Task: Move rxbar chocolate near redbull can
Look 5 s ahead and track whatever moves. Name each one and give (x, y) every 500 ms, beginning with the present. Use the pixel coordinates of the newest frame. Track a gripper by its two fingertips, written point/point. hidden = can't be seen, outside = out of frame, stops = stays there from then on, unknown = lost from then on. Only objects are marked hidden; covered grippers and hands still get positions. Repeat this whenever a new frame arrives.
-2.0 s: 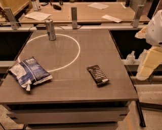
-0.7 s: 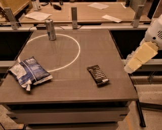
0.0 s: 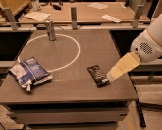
robot gripper with yellow fingers: (109, 78)/(133, 53) (102, 85)/(126, 61) (100, 85)/(125, 61) (92, 82)/(120, 63) (83, 79)/(115, 64) (77, 78)/(111, 65) (76, 77)/(110, 67) (82, 75)/(114, 67) (82, 76)/(115, 67) (81, 78)/(113, 68) (81, 80)/(112, 69)

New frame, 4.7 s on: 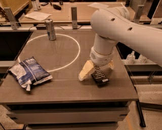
black rxbar chocolate bar: (98, 75) (98, 75) (98, 75) (99, 75) (100, 74) (100, 72) (99, 65) (93, 50) (86, 37) (84, 37) (81, 37)
robot gripper with yellow fingers: (80, 79)/(112, 68) (81, 81)/(112, 69) (84, 80)/(111, 70) (88, 79)/(108, 71) (95, 76)/(105, 71) (95, 74)/(104, 70) (93, 68)/(102, 63) (88, 52)/(96, 49) (83, 38)/(89, 35) (81, 38)/(87, 35) (77, 38)/(84, 35)

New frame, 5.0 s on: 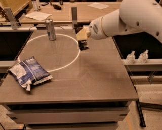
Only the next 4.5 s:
black rxbar chocolate bar: (81, 37) (76, 27) (72, 17) (66, 19) (64, 23) (64, 26) (62, 29) (60, 32) (59, 35) (59, 37)
robot gripper with yellow fingers: (77, 38)/(84, 35) (72, 28)/(79, 26) (68, 17)/(74, 16) (62, 20)/(69, 18) (60, 24)/(66, 22) (60, 27)/(66, 25) (58, 29)/(64, 27) (56, 33)/(63, 31) (56, 35)/(62, 33) (55, 37)/(62, 35)

